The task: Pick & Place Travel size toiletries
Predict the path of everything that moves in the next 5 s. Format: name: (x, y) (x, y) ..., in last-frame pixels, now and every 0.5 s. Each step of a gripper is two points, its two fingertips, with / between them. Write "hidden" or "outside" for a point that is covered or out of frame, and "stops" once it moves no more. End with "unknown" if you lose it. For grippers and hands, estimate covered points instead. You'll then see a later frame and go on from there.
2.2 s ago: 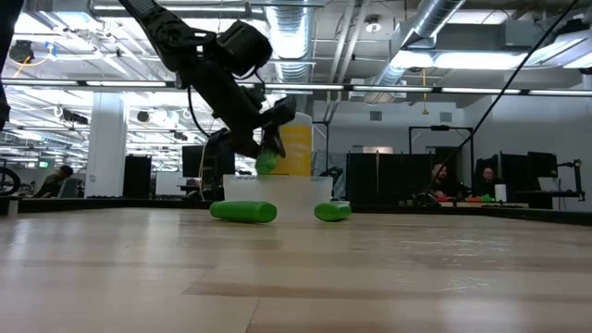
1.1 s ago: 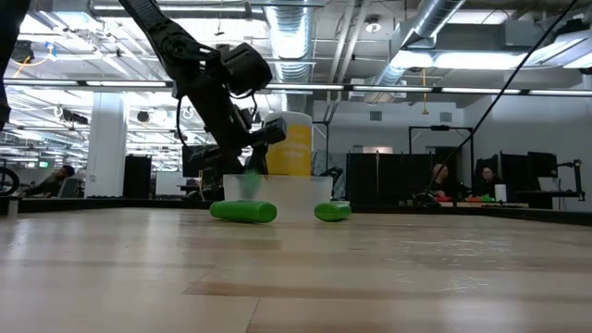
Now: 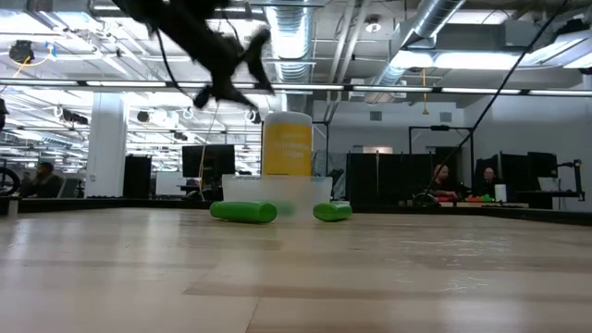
green travel bottle: (333, 212) (333, 212) (333, 212) (334, 212) (336, 212) (340, 212) (344, 212) (348, 212) (352, 212) (346, 192) (341, 177)
robot's left gripper: (260, 108)/(275, 94) outside outside outside outside outside outside stops
robot's right gripper: outside (337, 96)/(363, 106) (316, 165)/(347, 178) (317, 200)/(349, 211) (329, 211)/(360, 220) (348, 222)/(374, 225) (331, 216)/(371, 225) (329, 211)/(363, 217) (341, 216)/(367, 220) (350, 218)/(369, 220) (306, 108)/(323, 122)

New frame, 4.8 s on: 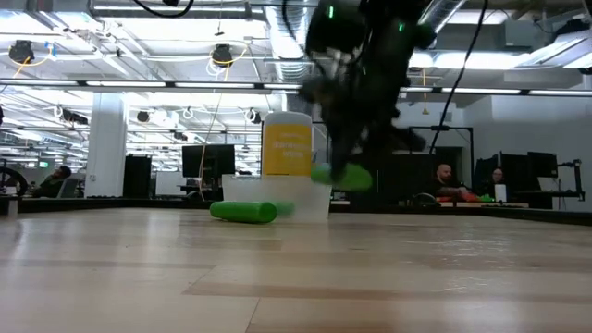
green travel bottle: (341, 177) hidden hidden hidden hidden hidden hidden hidden hidden (318, 80) (310, 98)
robot's left gripper: outside outside outside outside outside outside outside outside outside (311, 25)/(314, 17) (318, 86)/(323, 82)
robot's right gripper: (338, 185)/(355, 191) outside/(296, 4) outside outside outside outside outside outside outside outside outside

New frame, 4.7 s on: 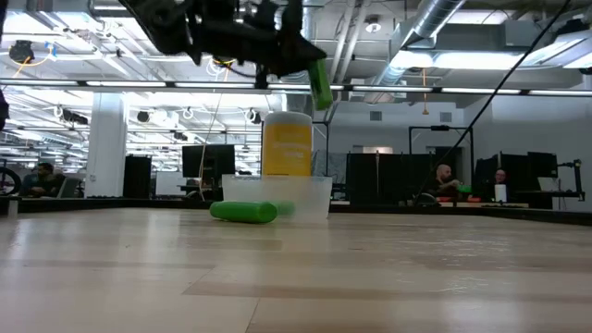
green travel bottle: (318, 80) (304, 110) (295, 143) (296, 175) (298, 187) stops
robot's left gripper: (319, 59)/(323, 52) (299, 92)/(305, 88) (299, 123)/(305, 121) (296, 146)/(303, 144) (298, 162)/(305, 161) (293, 162)/(312, 159) (292, 70)/(306, 60) (228, 130)/(211, 120) (231, 176)/(215, 173) (231, 201)/(212, 201) (229, 206)/(212, 207)

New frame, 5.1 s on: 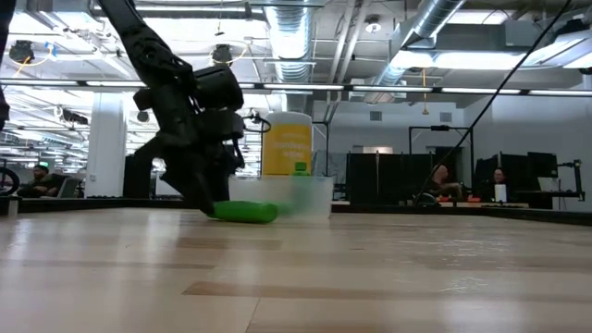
green travel bottle: (244, 212) (251, 192) (258, 172) (261, 156) (263, 153) (271, 161) (273, 175) (274, 183) (278, 192) stops
robot's left gripper: (227, 211)/(212, 211) (223, 216)/(217, 216) (231, 167)/(227, 163) (236, 119)/(236, 117) (239, 154)/(239, 153) (249, 159)/(249, 159) (248, 169)/(248, 170) (248, 177)/(248, 178) (253, 182)/(253, 183) (253, 182)/(254, 183) (242, 24)/(243, 22)

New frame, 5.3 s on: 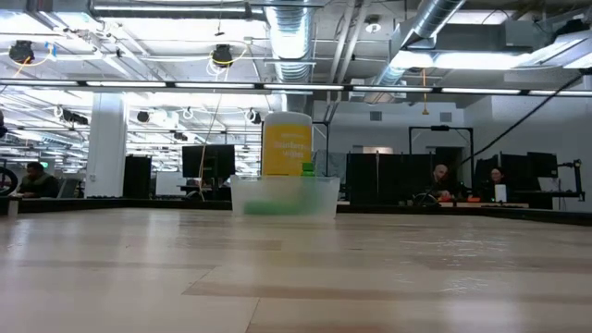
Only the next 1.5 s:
robot's left gripper: outside (150, 26)/(150, 26) (150, 70)/(150, 70) (163, 94)/(163, 94)
robot's right gripper: outside outside (456, 24)/(456, 24) (457, 60)/(457, 60)

